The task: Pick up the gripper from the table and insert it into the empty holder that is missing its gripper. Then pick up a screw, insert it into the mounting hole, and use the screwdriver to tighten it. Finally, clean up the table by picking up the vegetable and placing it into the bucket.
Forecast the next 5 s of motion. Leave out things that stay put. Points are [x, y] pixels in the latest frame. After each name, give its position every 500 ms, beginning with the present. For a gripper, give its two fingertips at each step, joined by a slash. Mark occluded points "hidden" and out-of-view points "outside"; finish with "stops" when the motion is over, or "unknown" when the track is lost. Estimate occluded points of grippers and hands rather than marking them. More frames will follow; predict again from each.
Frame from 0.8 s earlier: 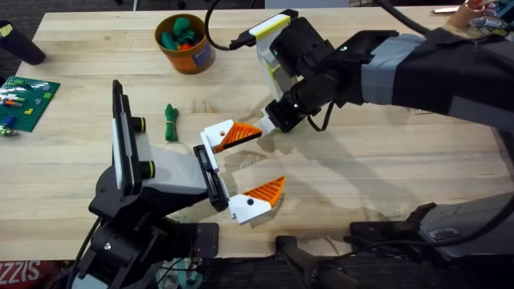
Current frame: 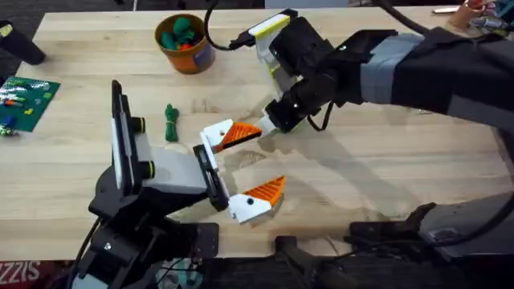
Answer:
robot's right gripper: [263, 127]/[277, 116] [269, 129]/[284, 118] [270, 131]/[284, 119] [273, 129]/[282, 121] [278, 124]/[278, 124] [278, 124]/[278, 124] [276, 107]/[276, 107] [278, 86]/[278, 86] [275, 81]/[275, 81] [248, 97]/[248, 97] [217, 112]/[217, 112]

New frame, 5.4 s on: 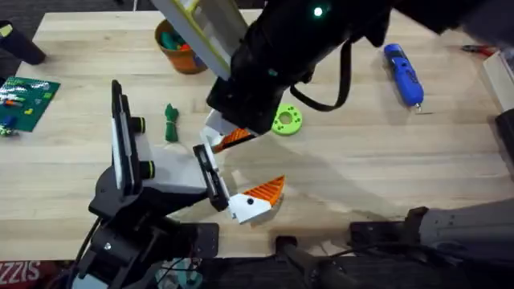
robot's right gripper: [219, 115]/[219, 115] [218, 121]/[218, 121] [218, 121]/[218, 121] [219, 120]/[219, 120] [219, 121]/[219, 121] [217, 123]/[217, 123] [216, 126]/[216, 126] [221, 129]/[221, 129] [215, 127]/[215, 127] [216, 131]/[216, 131] [219, 133]/[219, 133]

